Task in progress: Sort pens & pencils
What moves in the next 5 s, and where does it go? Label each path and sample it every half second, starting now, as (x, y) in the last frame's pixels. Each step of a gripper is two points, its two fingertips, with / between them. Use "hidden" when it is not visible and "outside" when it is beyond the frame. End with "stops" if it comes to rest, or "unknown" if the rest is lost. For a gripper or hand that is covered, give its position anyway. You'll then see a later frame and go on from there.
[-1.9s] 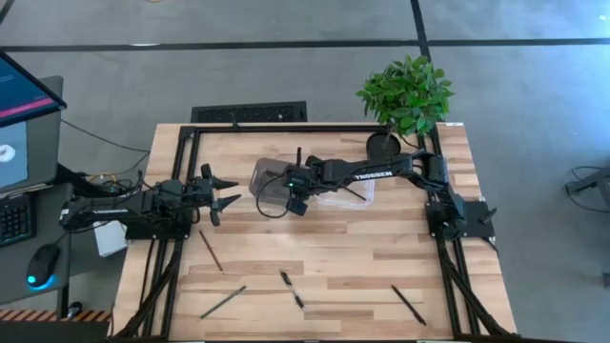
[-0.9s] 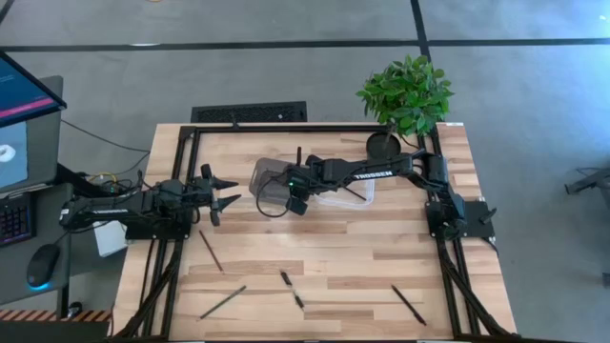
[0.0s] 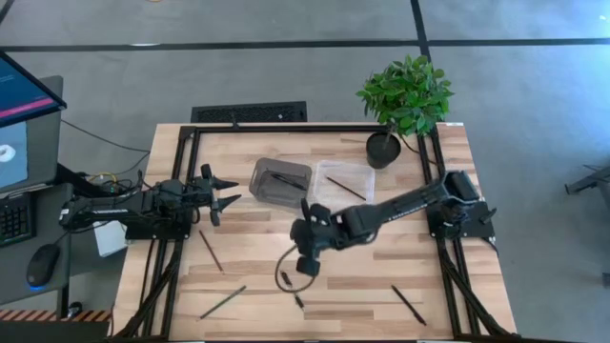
black pen with clear barrel: (293, 290) (293, 290) (293, 290) (293, 290) (293, 290) hidden hidden hidden hidden (289, 304) (289, 304)
robot's right gripper: (296, 246)/(299, 237) (292, 268)/(296, 255) (291, 290)/(295, 272) (292, 296)/(297, 280) (297, 301)/(303, 285) (297, 304)/(304, 288) (299, 309)/(305, 294) (299, 305)/(307, 290) (302, 294)/(309, 280) (302, 293)/(307, 278) (300, 290)/(302, 274)

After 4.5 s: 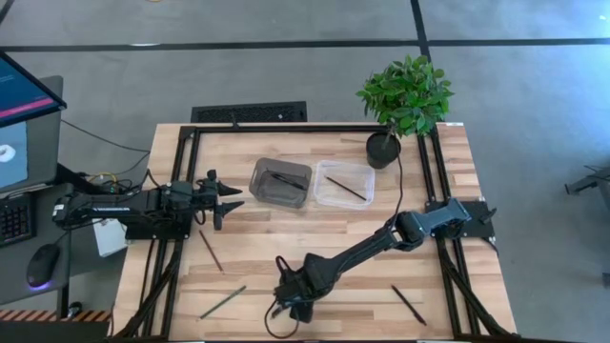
robot's right gripper: (302, 293)/(307, 278) (300, 290)/(302, 274) (302, 294)/(300, 277) (305, 299)/(300, 284) (308, 301)/(304, 287) (305, 299)/(302, 289) stops

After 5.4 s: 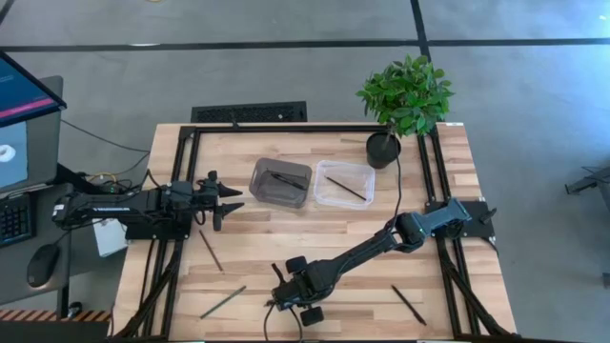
black pen with clear barrel: (287, 299) (285, 298) (282, 289) (277, 269) hidden hidden hidden hidden hidden hidden (285, 191)
robot's right gripper: (301, 298)/(300, 293) (301, 298)/(300, 293) (294, 296)/(293, 291) (287, 250)/(287, 246) (287, 193)/(289, 188) (291, 191)/(292, 188) (290, 192)/(292, 188) (290, 192)/(292, 188) (290, 193)/(292, 188) (288, 193)/(293, 183) (297, 201)/(301, 189)

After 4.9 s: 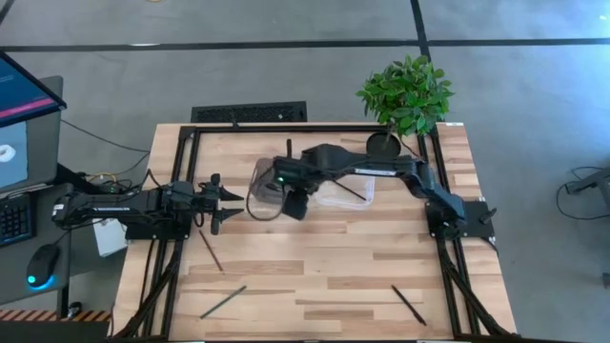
solid black pen: (409, 305) (409, 305) (409, 305) (409, 305) (409, 305) (409, 305) (409, 304) (407, 302) (397, 290) (389, 275) (382, 264)
robot's right gripper: (294, 198)/(298, 187) (321, 202)/(327, 189) (360, 205)/(367, 197) (384, 244)/(392, 236) (406, 288)/(415, 283) (417, 319)/(427, 315) (418, 323)/(428, 319) (408, 330)/(417, 326) (386, 317)/(396, 313) (360, 286)/(368, 281) (351, 267)/(357, 259)

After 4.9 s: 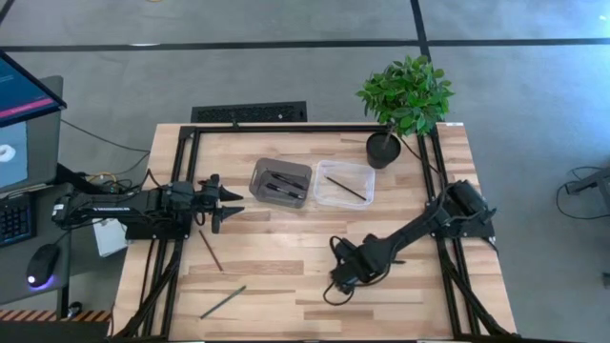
robot's right gripper: (350, 269)/(356, 261) (374, 246)/(378, 236) (375, 249)/(376, 239) (370, 264)/(371, 253) (368, 264)/(369, 253) (371, 266)/(371, 256) (370, 265)/(371, 255) (370, 265)/(370, 256) (370, 263)/(370, 259) (366, 262)/(366, 258) (346, 252)/(346, 248)

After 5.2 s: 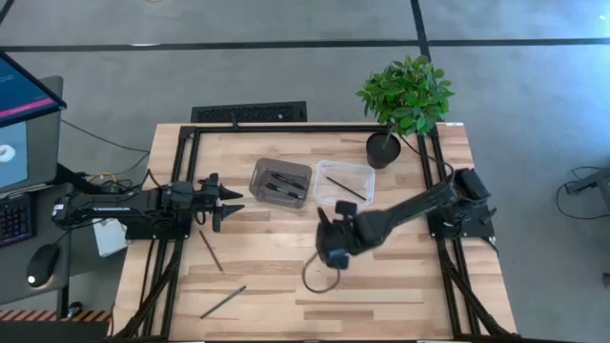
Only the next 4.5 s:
robot's left gripper: (243, 197)/(245, 206) (243, 197)/(245, 206) (244, 197)/(245, 206) (244, 198)/(245, 206) (244, 198)/(245, 206) (244, 198)/(245, 206) (244, 198)/(245, 206) (243, 220)/(238, 227) (234, 219)/(230, 227) (241, 215)/(241, 222)
robot's right gripper: (332, 236)/(333, 232) (290, 191)/(291, 186) (270, 184)/(271, 179) (274, 192)/(274, 188) (274, 192)/(275, 187) (274, 195)/(276, 185) (294, 209)/(297, 198) (316, 225)/(321, 214) (310, 232)/(314, 222) (307, 227)/(308, 218)

